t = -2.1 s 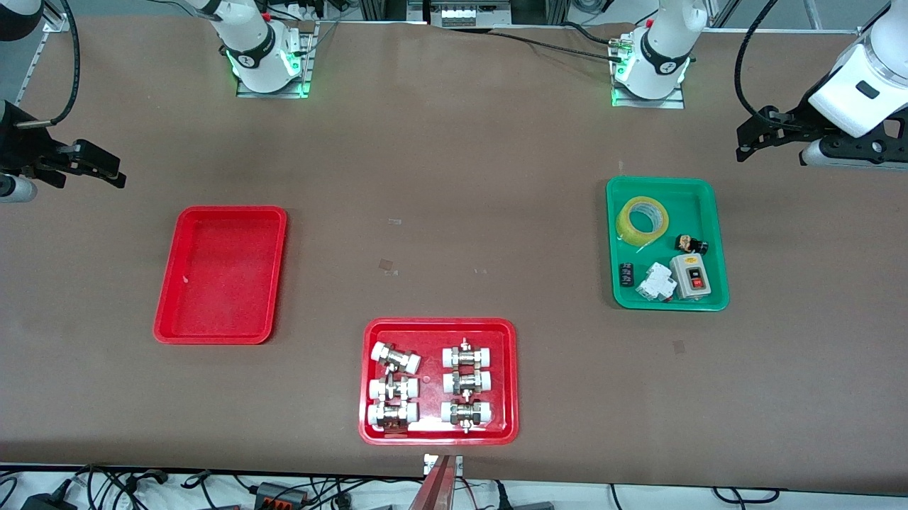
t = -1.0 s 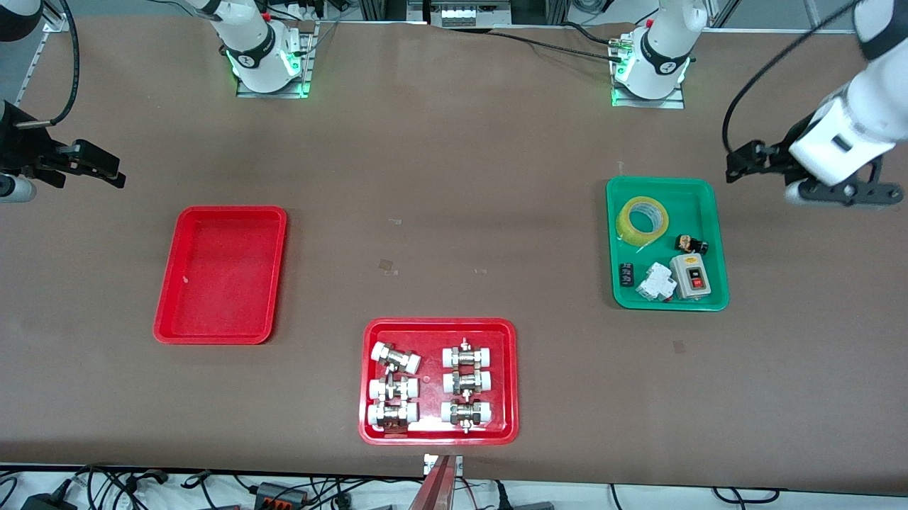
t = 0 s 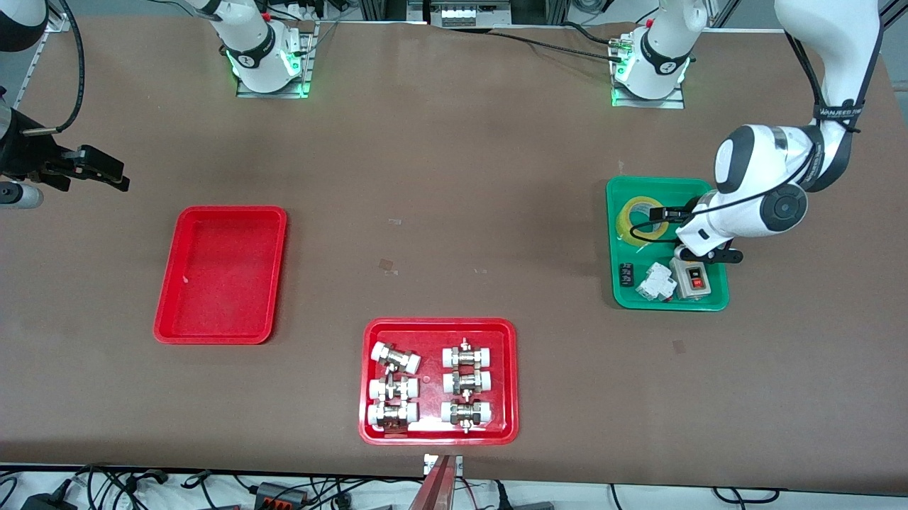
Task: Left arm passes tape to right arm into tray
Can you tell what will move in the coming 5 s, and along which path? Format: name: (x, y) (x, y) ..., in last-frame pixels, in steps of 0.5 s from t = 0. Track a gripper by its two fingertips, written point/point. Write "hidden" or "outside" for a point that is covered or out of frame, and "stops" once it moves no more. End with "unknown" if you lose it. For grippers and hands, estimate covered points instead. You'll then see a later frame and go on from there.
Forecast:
yellow tape roll: (643, 221) (643, 221) (643, 223) (629, 227) (589, 232) (468, 258) (407, 263) (393, 257) (380, 251) (370, 246) (370, 246)
robot's left gripper: (653, 216)/(691, 218) (646, 222)/(680, 223) (654, 224)/(667, 224) (656, 226)/(664, 227) (606, 234)/(615, 236) (486, 256)/(494, 258) (421, 265)/(429, 267) (395, 249)/(403, 252) (391, 248)/(399, 252) stops
robot's right gripper: (70, 186)/(124, 186) (70, 186)/(124, 186) (70, 186)/(124, 186) (70, 186)/(124, 186) (82, 180)/(136, 178) (157, 198)/(206, 191) (233, 226)/(273, 215) (298, 242)/(327, 220) (325, 262)/(346, 232) (344, 264)/(365, 234) (347, 264)/(368, 234)

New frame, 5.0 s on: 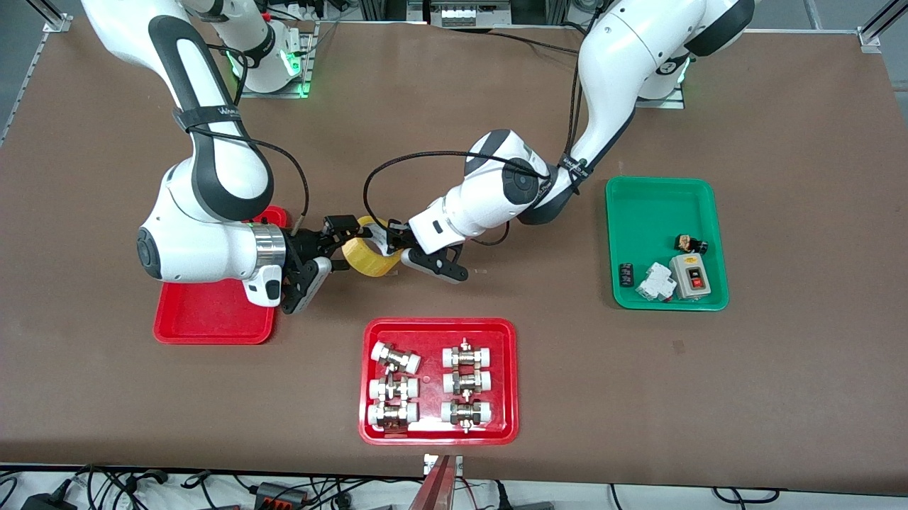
yellow tape roll: (370, 246) (370, 246) (370, 246) (371, 248) (373, 251) (365, 248) (321, 257) (237, 262) (230, 260) (228, 266) (227, 272)
robot's left gripper: (387, 250)/(396, 253) (387, 250)/(396, 253) (387, 250)/(396, 253) (386, 250)/(395, 253) (398, 259)/(429, 270) (581, 250)/(625, 263) (639, 217)/(685, 228) (722, 172)/(775, 174) (707, 162)/(759, 163) (707, 168)/(760, 169) (712, 177)/(765, 178)
robot's right gripper: (347, 264)/(368, 234) (346, 260)/(368, 231) (351, 249)/(367, 229) (351, 246)/(364, 232) (356, 251)/(368, 235) (350, 246)/(362, 231) (305, 258)/(319, 247) (217, 253)/(226, 251) (216, 253)/(222, 250) (218, 255)/(224, 252) (219, 264)/(225, 260)

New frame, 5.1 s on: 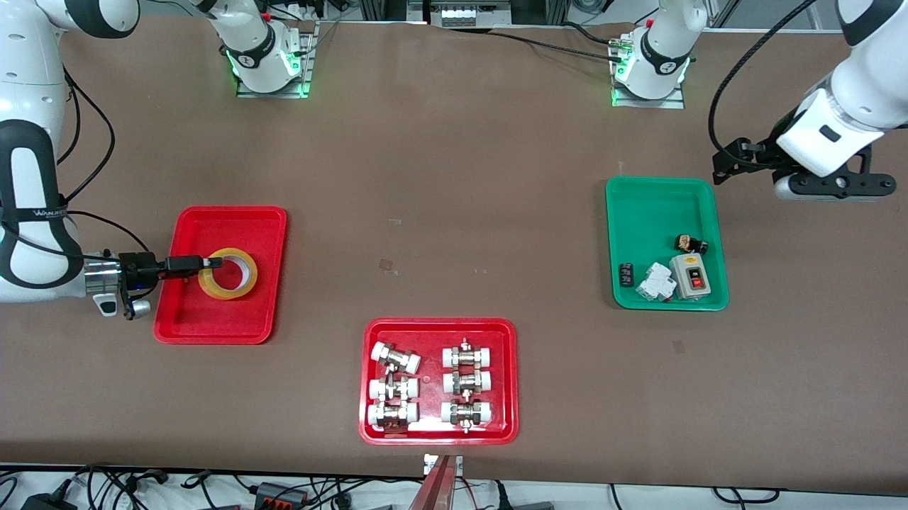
robot's left gripper: (716, 180)/(770, 181) (725, 182)/(780, 183) (731, 181)/(788, 181) (730, 179)/(787, 178) (735, 179)/(794, 178) stops
robot's right gripper: (213, 267)/(221, 262) (196, 271)/(214, 262) (193, 285)/(220, 269) (180, 288)/(210, 268) (172, 295)/(212, 278) (119, 245)/(169, 242) (55, 236)/(112, 236) (44, 236)/(102, 237) (61, 196)/(117, 196) stops

